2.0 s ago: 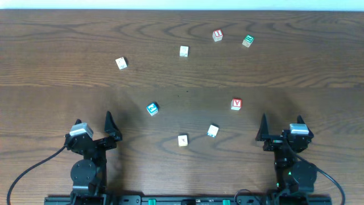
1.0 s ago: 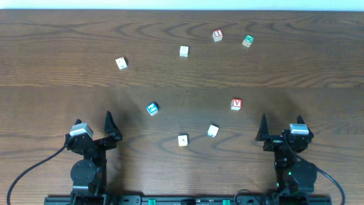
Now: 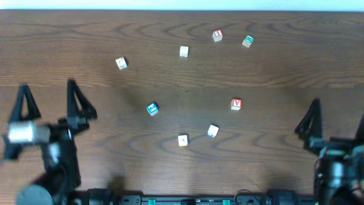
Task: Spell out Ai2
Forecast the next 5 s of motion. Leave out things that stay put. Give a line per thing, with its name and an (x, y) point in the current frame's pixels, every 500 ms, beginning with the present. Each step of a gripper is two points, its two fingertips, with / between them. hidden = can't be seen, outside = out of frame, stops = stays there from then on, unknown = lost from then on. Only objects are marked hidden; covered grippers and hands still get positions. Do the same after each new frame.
robot's left gripper: (26, 84)/(71, 79) outside (94, 33)/(125, 35) (113, 58)/(140, 57) (139, 69)/(167, 76) (133, 90)/(160, 95) (135, 76)/(162, 80) (136, 74)/(163, 78) (136, 74)/(163, 78) (137, 70)/(164, 74) (138, 68)/(165, 73)
robot's right gripper: (316, 99)/outside (335, 3)/outside (279, 49)/(313, 56) (262, 66)/(292, 73) (246, 73)/(277, 74) (249, 89)/(279, 91) (240, 58)/(270, 58) (225, 34)/(252, 33) (212, 34)/(235, 35) (210, 26)/(232, 28) (210, 33)/(230, 35)

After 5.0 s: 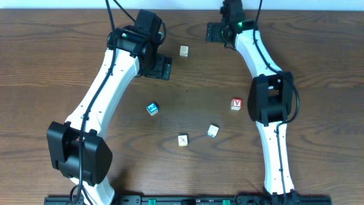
robot's left gripper: (138, 68)/(165, 73) (138, 68)/(165, 72) (137, 67)/(164, 72) (137, 67)/(164, 71) (136, 68)/(163, 73) (131, 65)/(160, 70) (118, 68)/(149, 73) (115, 67)/(147, 71) (119, 69)/(150, 73) stops
robot's right gripper: (210, 33)/(230, 35) (216, 35)/(226, 36) (218, 36)/(224, 37) (217, 45)/(223, 46) (210, 62)/(216, 62) (206, 67)/(212, 67) (216, 63)/(223, 63) (237, 60)/(246, 60) (269, 94)/(280, 95) (228, 92)/(235, 93) (198, 87)/(205, 88)

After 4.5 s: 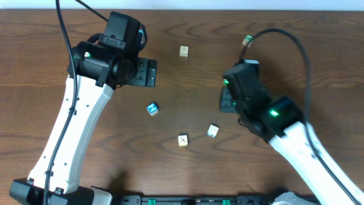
robot's right gripper: (228, 92)/(235, 93) (198, 87)/(205, 88) (193, 92)/(199, 93) (191, 92)/(198, 93) (193, 92)/(200, 93) (194, 93)/(201, 94) (191, 93)/(201, 94) (202, 96)/(210, 96) (207, 94)/(216, 95) (204, 91)/(213, 92) (199, 89)/(208, 91)

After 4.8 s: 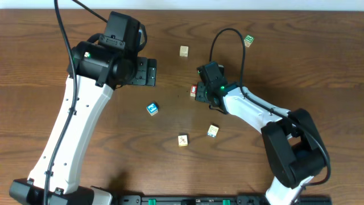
robot's left gripper: (119, 71)/(150, 74) (118, 70)/(150, 74) (118, 70)/(149, 73) (118, 70)/(149, 73) (117, 70)/(149, 73) (116, 67)/(148, 70) (120, 87)/(150, 90) (126, 97)/(151, 99) (137, 114)/(156, 113) (145, 117)/(163, 117) (145, 109)/(161, 109)
robot's right gripper: (201, 92)/(210, 93) (198, 89)/(207, 90) (197, 88)/(206, 90) (195, 86)/(204, 88) (200, 91)/(209, 93) (232, 109)/(245, 111) (225, 110)/(245, 112) (229, 94)/(258, 96) (249, 79)/(283, 83) stops

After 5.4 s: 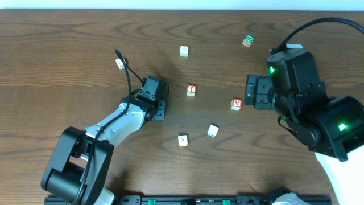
robot's left gripper: (147, 108)/(159, 109) (151, 105)/(160, 106) (171, 109)/(181, 111) (175, 111)/(187, 113) (174, 110)/(187, 112) (142, 101)/(164, 103) (105, 115)/(133, 115) (98, 118)/(129, 117) (97, 117)/(128, 116) (94, 114)/(129, 113) (96, 110)/(131, 109)
robot's right gripper: (251, 82)/(286, 84) (249, 81)/(284, 83) (250, 78)/(286, 80) (250, 78)/(286, 80) (254, 82)/(290, 84) (261, 87)/(301, 89) (232, 99)/(263, 97) (192, 128)/(217, 117) (179, 129)/(201, 112) (169, 133)/(184, 113) (175, 127)/(189, 110)

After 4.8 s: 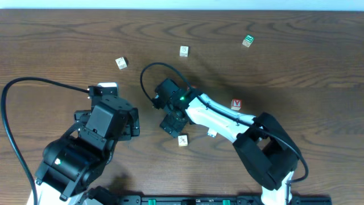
robot's right gripper: (169, 130)/(184, 111) (180, 123)/(191, 110) (181, 120)/(188, 112) (180, 117)/(187, 111) (189, 112)/(195, 109) (198, 105)/(204, 104) (203, 93)/(209, 92) (201, 89)/(209, 88) (202, 89)/(209, 88) (209, 88)/(216, 88) (216, 90)/(228, 91)

